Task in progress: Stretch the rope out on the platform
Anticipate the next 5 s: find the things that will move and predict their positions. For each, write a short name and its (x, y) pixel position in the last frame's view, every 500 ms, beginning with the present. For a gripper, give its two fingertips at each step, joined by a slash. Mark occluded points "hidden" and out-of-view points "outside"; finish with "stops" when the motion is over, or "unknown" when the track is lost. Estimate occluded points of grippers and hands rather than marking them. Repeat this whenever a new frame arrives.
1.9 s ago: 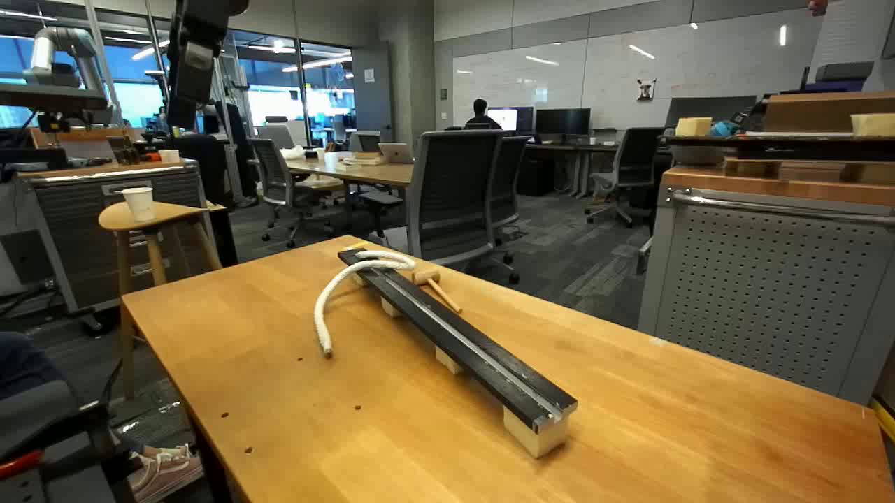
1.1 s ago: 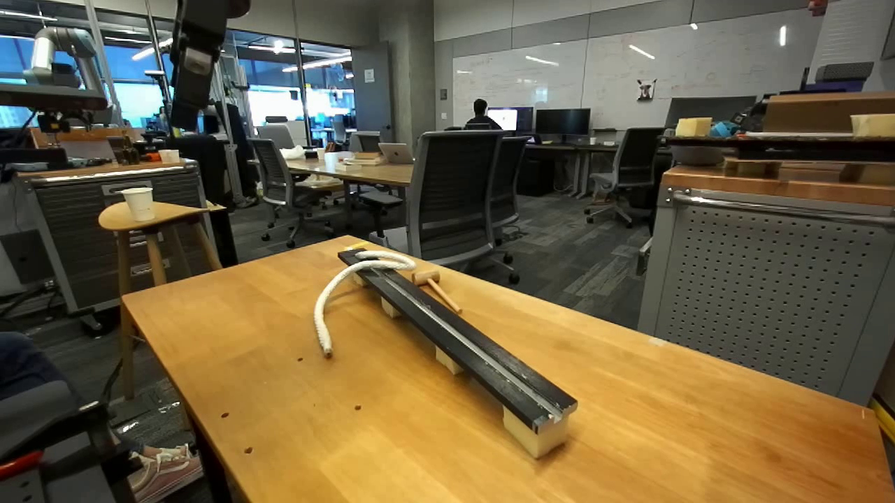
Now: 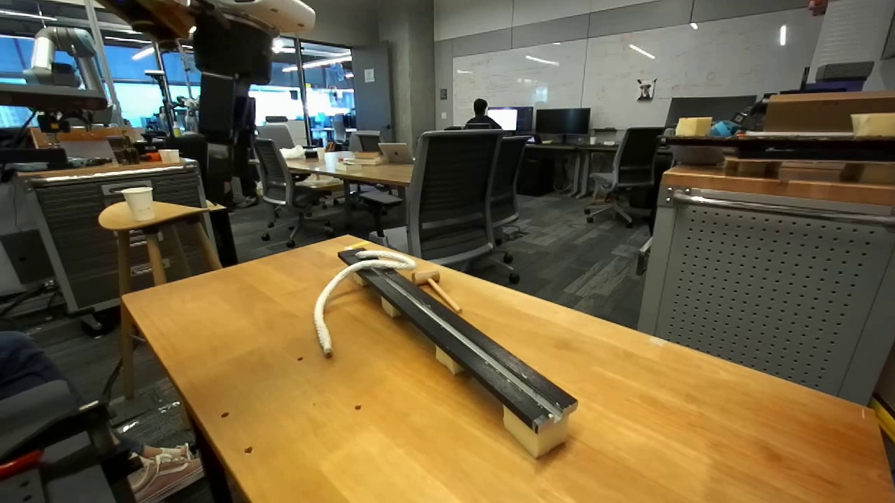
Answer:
gripper: (223, 181)/(239, 178) (247, 195)/(265, 188) (238, 166)/(255, 165) (234, 203)/(253, 191) (246, 261)/(272, 233) (256, 297)/(290, 267) (261, 311)/(301, 287) (282, 310)/(319, 290) (296, 320)/(331, 300) (304, 326)/(340, 305) (313, 332)/(352, 311)

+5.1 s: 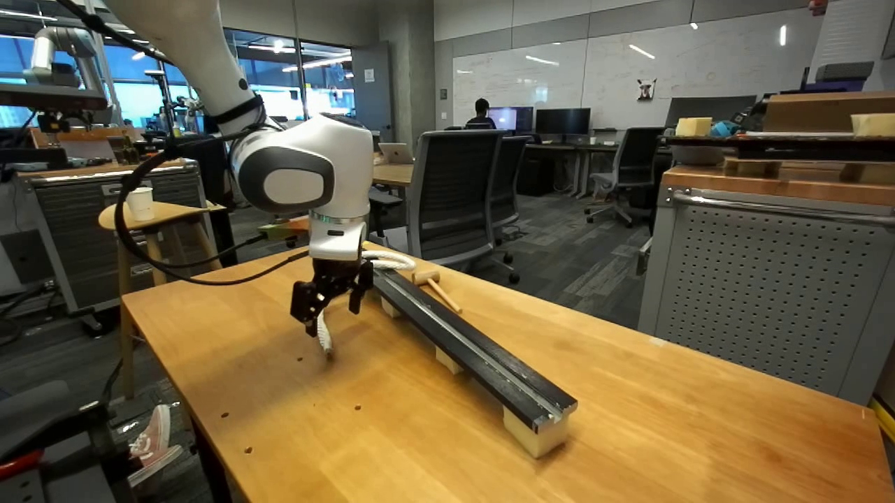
white rope: (358, 279) (358, 279) (358, 279) (361, 280) (361, 280) (369, 277) (387, 275) (403, 277) (418, 287) (430, 298) (435, 311)
gripper: (313, 334)/(352, 313) (308, 348)/(348, 328) (323, 346)/(343, 335) (334, 341)/(338, 338) (331, 343)/(336, 340) (359, 316)/(363, 313) (389, 295)/(394, 292) (420, 292)/(425, 289) (456, 297)/(462, 294) (488, 328)/(495, 325) (496, 362)/(503, 359)

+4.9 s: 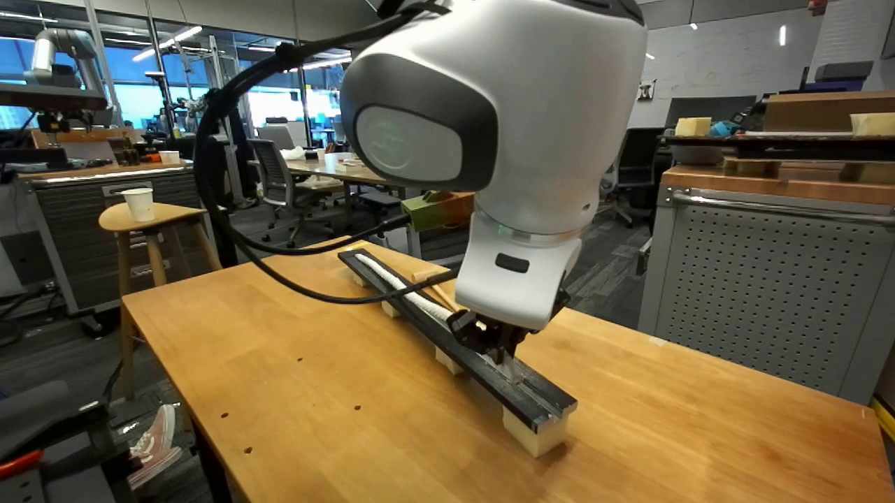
white rope: (435, 310) (436, 317) (435, 316) (441, 320) (448, 324) (451, 326) stops
gripper: (496, 360)/(503, 357) (501, 363)/(507, 360) (502, 366)/(509, 362) (507, 387)/(513, 383) (519, 385)/(525, 381) (519, 391)/(525, 387) (527, 382)/(532, 378) (527, 386)/(532, 382) (529, 391)/(534, 387) (527, 396)/(543, 385) (524, 404)/(568, 373)

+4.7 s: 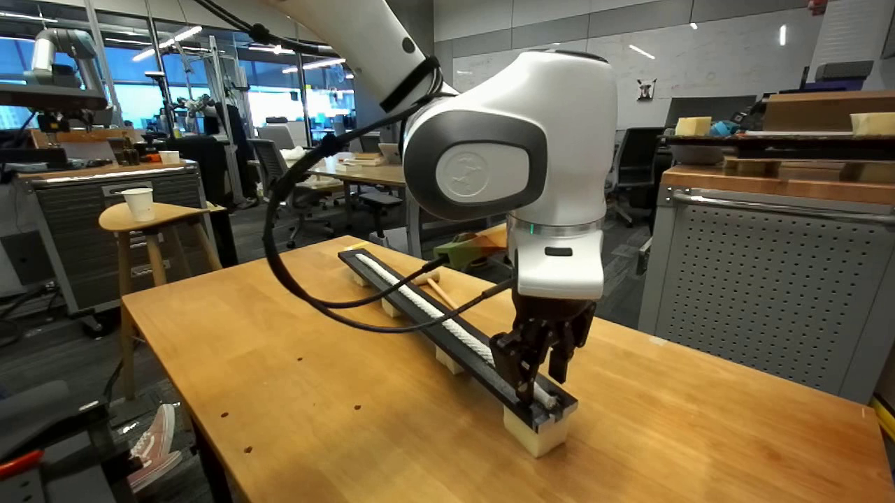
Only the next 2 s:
gripper: (527, 402)/(555, 382) (521, 399)/(569, 365) (484, 345)/(519, 308) (421, 300)/(444, 261) (388, 293)/(409, 253)

